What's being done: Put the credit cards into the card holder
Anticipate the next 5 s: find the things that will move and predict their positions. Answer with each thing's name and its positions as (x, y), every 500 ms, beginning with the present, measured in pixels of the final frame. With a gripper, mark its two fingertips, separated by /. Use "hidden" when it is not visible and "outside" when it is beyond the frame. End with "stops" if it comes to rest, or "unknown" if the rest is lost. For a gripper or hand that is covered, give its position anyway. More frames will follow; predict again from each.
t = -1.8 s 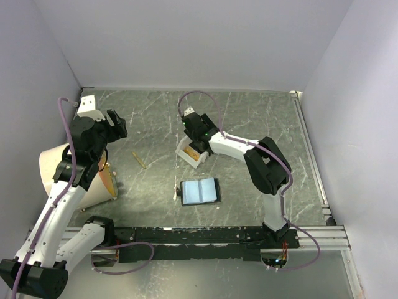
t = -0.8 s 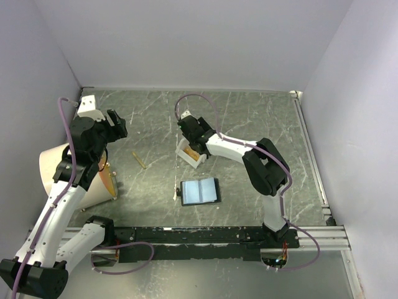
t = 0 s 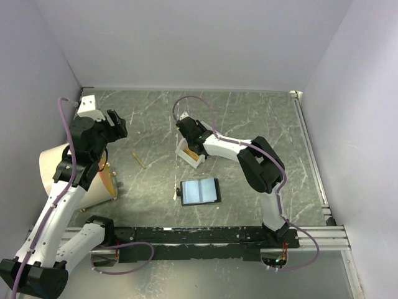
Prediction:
black credit card: hidden hidden hidden hidden (198, 145) (202, 162) (202, 180) (200, 186) (201, 189) (203, 185) (205, 188)
robot's left gripper: (105, 123)/(123, 120) (105, 123)/(124, 120) (106, 123)/(125, 120) (121, 128)/(137, 127) (144, 144)/(155, 144) (170, 165)/(180, 167) (173, 181)/(185, 181) (173, 186)/(181, 187) (171, 186)/(171, 186) (176, 183)/(180, 183) (184, 187)/(187, 187)
robot's right gripper: (205, 139)/(209, 134) (205, 137)/(208, 134) (205, 134)/(207, 133) (204, 132)/(205, 132) (203, 133)/(204, 132) (205, 158)/(206, 158) (205, 179)/(206, 179) (204, 185)/(205, 185) (205, 188)/(205, 188) (207, 184)/(207, 184) (207, 187)/(208, 188)

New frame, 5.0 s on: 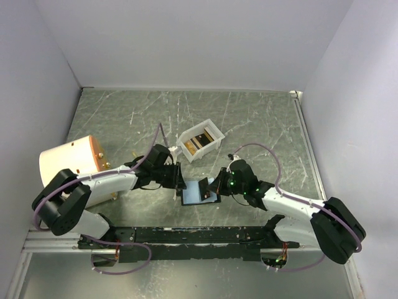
black credit card: (205, 189) (203, 191) (203, 191) (203, 191) (203, 191) (204, 191) (203, 191) (200, 192) stops
robot's right gripper: (207, 188)/(208, 188) (206, 189)/(207, 190) (206, 190)/(207, 190) (207, 190)/(208, 190) (206, 190)/(207, 190) (206, 188)/(212, 189) (200, 190)/(205, 191) (204, 187)/(211, 187) (202, 186)/(209, 187) (200, 189)/(207, 189) (198, 189)/(203, 189)

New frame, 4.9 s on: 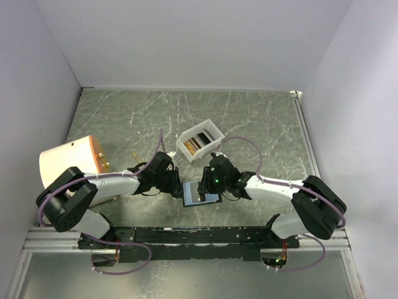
robot's left gripper: (180, 191)/(183, 191) (180, 191)/(183, 191) (177, 192)/(182, 192) (170, 172)/(181, 174) (154, 161)/(168, 166) (146, 160)/(161, 165) stops
robot's right gripper: (198, 189)/(204, 189) (196, 191)/(200, 190) (196, 187)/(202, 187) (196, 146)/(206, 145) (200, 130)/(208, 127) (197, 135)/(206, 130) (203, 134)/(208, 131) (206, 134)/(211, 131) (209, 132)/(212, 130) stops

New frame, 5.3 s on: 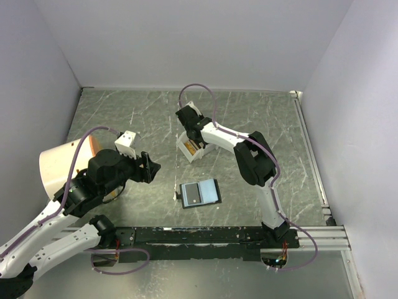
robot's left gripper: (145, 160)/(160, 165) (145, 160)/(160, 165) (145, 160)/(160, 165) (150, 164)/(164, 168) (163, 165)/(175, 168) (150, 161)/(164, 165) (140, 159)/(155, 163) (139, 160)/(154, 163) stops
robot's right gripper: (210, 130)/(211, 129) (210, 130)/(211, 129) (208, 126)/(209, 126) (208, 127)/(209, 127) (208, 122)/(209, 122) (207, 128)/(208, 128) (202, 137)/(205, 134) (193, 141)/(206, 131) (189, 143)/(205, 132) (187, 146)/(203, 134) (191, 144)/(206, 132)

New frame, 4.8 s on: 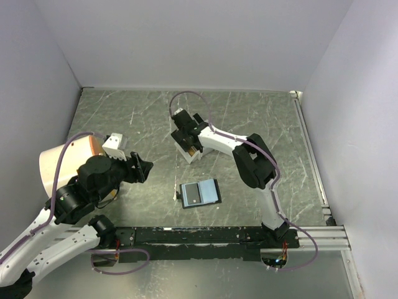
white card tray: (199, 141) (199, 141) (201, 140) (203, 138) (206, 137) (208, 136) (209, 136) stops
robot's right gripper: (189, 145)/(205, 132) (194, 142)/(208, 131) (199, 138)/(212, 128) (201, 137)/(214, 127) (205, 137)/(218, 127) (209, 135)/(220, 127) (211, 133)/(222, 127) (213, 132)/(226, 125) (215, 131)/(232, 123) (217, 133)/(234, 125) (222, 131)/(233, 126)

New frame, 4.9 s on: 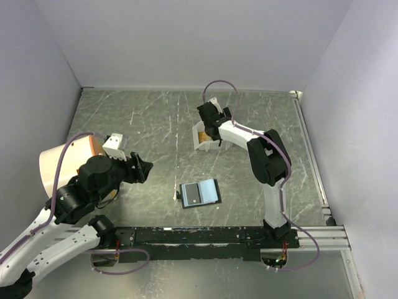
white card tray: (212, 136) (206, 136) stops
robot's right gripper: (221, 131)/(233, 126) (216, 131)/(226, 126) (212, 135)/(226, 127) (213, 133)/(228, 124) (207, 133)/(219, 126) (209, 136)/(218, 130) (215, 131)/(218, 129) (216, 129)/(217, 128) (216, 128)/(217, 127) (215, 127)/(216, 126) (213, 120)/(214, 119)

